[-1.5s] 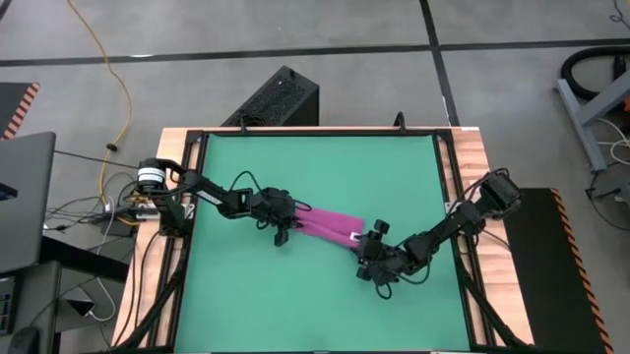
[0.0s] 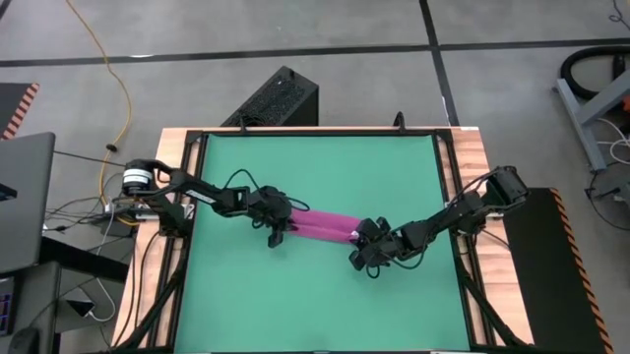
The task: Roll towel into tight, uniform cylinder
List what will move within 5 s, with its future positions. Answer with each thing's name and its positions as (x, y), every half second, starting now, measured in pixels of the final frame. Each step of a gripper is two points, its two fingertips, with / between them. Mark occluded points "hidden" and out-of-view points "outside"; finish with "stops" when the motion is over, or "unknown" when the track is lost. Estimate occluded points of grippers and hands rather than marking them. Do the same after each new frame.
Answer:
robot's left gripper: (293, 229)/(293, 229) (291, 228)/(291, 229) (292, 222)/(292, 222) (292, 219)/(292, 219) (292, 220)/(292, 220) (289, 216)/(290, 224) (283, 207)/(285, 217) (302, 219)/(302, 219) (298, 218)/(298, 218) stops
robot's right gripper: (355, 244)/(356, 243) (351, 242)/(352, 241) (350, 239)/(351, 237) (350, 234)/(351, 232) (352, 236)/(353, 234) (352, 238)/(354, 236) (353, 238)/(354, 236) (353, 238)/(354, 236) (353, 239)/(357, 234) (364, 233)/(368, 227) (351, 230)/(354, 224)

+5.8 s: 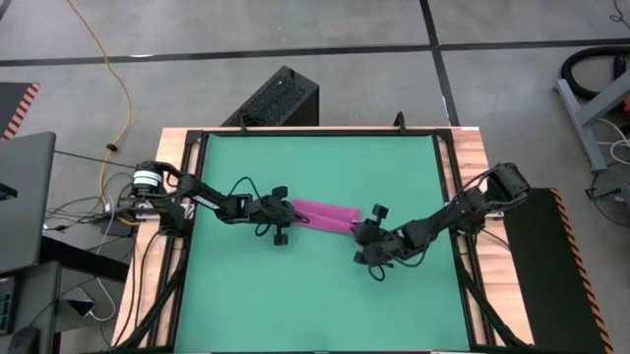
magenta towel: (324, 217) (323, 218) (322, 219) (324, 217) (324, 217) (324, 217) (324, 217) (324, 217) (322, 215) (317, 213) (312, 211)
robot's left gripper: (297, 220)/(297, 220) (298, 221)/(298, 221) (297, 222)/(297, 222) (305, 216)/(305, 216) (310, 210)/(310, 210) (305, 203)/(305, 203) (304, 204)/(304, 204) (304, 204)/(304, 204) (304, 204)/(304, 204) (306, 206)/(306, 206) (300, 211)/(300, 211)

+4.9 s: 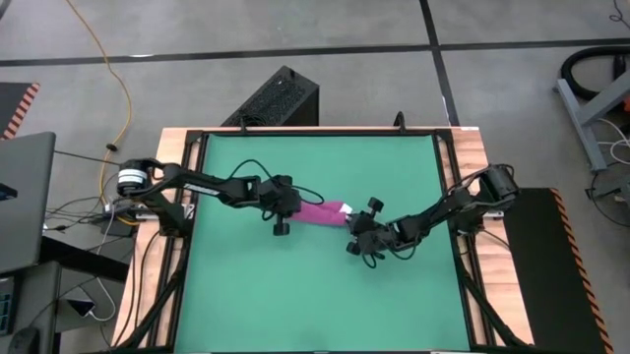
magenta towel: (313, 211) (309, 209) (309, 209) (309, 209) (306, 209) (305, 211) (304, 213) (304, 213) (303, 213) (300, 213) (295, 212)
robot's left gripper: (302, 209)/(302, 209) (301, 197)/(301, 197) (291, 187)/(290, 191) (287, 190)/(286, 198) (286, 196)/(284, 203) (284, 206)/(284, 206) (281, 209)/(281, 209) (280, 206)/(280, 206) (280, 206)/(280, 206) (281, 208)/(281, 208) (275, 213)/(275, 213)
robot's right gripper: (344, 219)/(346, 214) (341, 216)/(343, 212) (340, 219)/(343, 215) (340, 221)/(342, 216) (340, 222)/(342, 217) (340, 222)/(342, 218) (334, 222)/(336, 217) (328, 228)/(331, 214) (331, 228)/(334, 215) (327, 218)/(327, 217) (325, 206)/(326, 205)

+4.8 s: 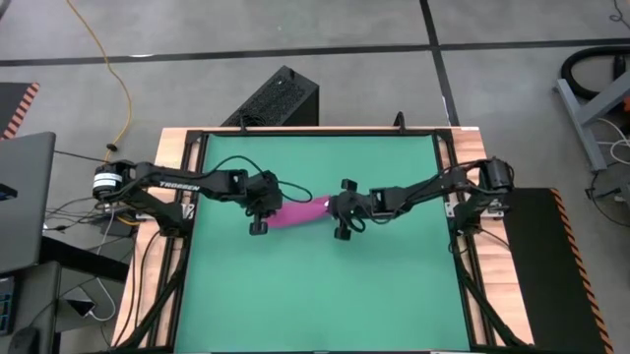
magenta towel: (296, 212) (292, 211) (280, 213) (276, 213) (274, 216) (272, 217) (270, 216) (272, 215) (274, 216) stops
robot's left gripper: (277, 212)/(277, 212) (276, 214)/(276, 214) (276, 219)/(276, 219) (269, 221)/(269, 221) (261, 229)/(261, 229) (251, 236)/(251, 236) (251, 225)/(251, 225) (254, 228)/(254, 228) stops
robot's right gripper: (326, 210)/(326, 209) (320, 203)/(321, 201) (302, 203)/(302, 201) (299, 207)/(299, 205) (300, 207)/(300, 205) (300, 208)/(300, 204) (296, 212)/(295, 204) (290, 201)/(288, 193) (293, 196)/(292, 191) (292, 195)/(292, 194) (301, 192)/(301, 192)

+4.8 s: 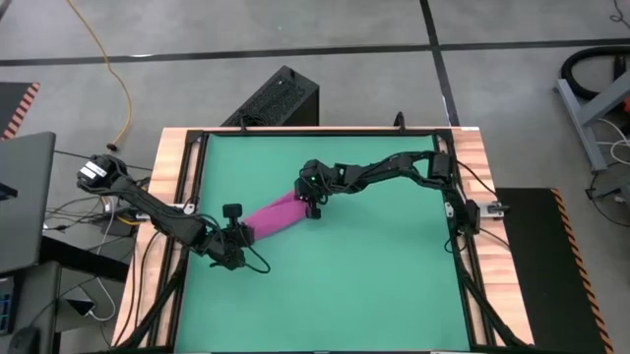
robot's left gripper: (255, 231)/(255, 231) (263, 223)/(263, 223) (259, 226)/(259, 226) (253, 217)/(254, 225) (257, 203)/(259, 212) (259, 204)/(260, 212) (260, 208)/(261, 216) (259, 224)/(259, 224) (259, 232)/(259, 233) (262, 243)/(262, 243) (260, 222)/(260, 222)
robot's right gripper: (294, 198)/(294, 197) (306, 195)/(306, 194) (311, 200)/(311, 200) (313, 206)/(313, 206) stops

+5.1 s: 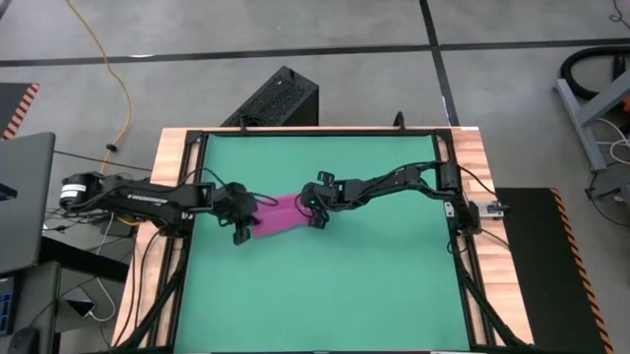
magenta towel: (282, 214) (282, 215) (287, 215) (289, 214) (290, 214) (290, 214) (291, 216) (292, 218) (295, 221) (297, 225) (298, 226)
robot's left gripper: (260, 222)/(260, 222) (265, 225)/(265, 225) (263, 219)/(263, 219) (263, 219)/(263, 219) (265, 219)/(265, 219) (266, 219)/(266, 219) (272, 207)/(272, 207) (282, 210)/(282, 210) (288, 213)/(288, 213) stops
robot's right gripper: (313, 206)/(313, 206) (313, 207)/(313, 207) (314, 203)/(315, 200) (295, 220)/(294, 210) (294, 220)/(293, 204) (295, 224)/(294, 211) (297, 223)/(297, 222) (298, 230)/(298, 229) (302, 239)/(301, 238) (307, 245)/(306, 244) (306, 235)/(306, 234)

